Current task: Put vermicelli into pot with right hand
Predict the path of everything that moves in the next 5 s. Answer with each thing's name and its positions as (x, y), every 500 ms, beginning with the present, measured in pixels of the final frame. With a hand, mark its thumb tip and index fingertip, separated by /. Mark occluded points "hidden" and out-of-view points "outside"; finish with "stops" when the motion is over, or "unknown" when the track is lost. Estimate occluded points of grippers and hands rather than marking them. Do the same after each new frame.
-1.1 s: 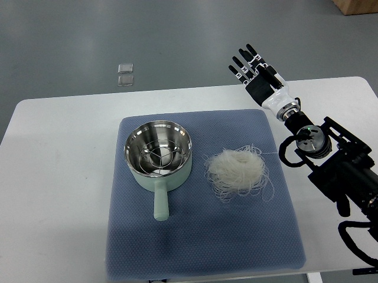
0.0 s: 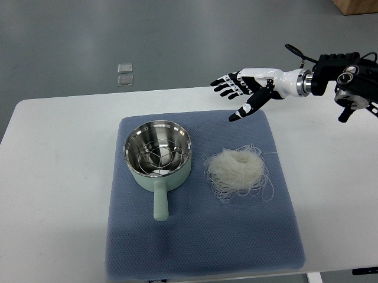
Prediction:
white vermicelli bundle: (237, 171) (237, 171) (237, 171) (237, 171) (237, 173) (241, 138) (214, 78) (158, 110) (153, 139) (159, 144) (159, 149)
right robot hand: (230, 120)/(211, 84) (256, 145)/(224, 119) (245, 164)/(215, 139) (244, 178)/(217, 152) (239, 178)/(222, 155) (239, 138)/(225, 114) (212, 76)/(193, 45) (155, 109)/(137, 81) (149, 137)/(135, 112) (153, 137)/(132, 109) (156, 116)/(129, 79)

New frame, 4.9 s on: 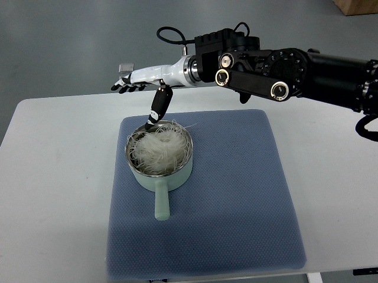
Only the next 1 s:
right robot hand: (146, 127)/(112, 89) (201, 64)/(204, 31) (271, 64)/(272, 44)

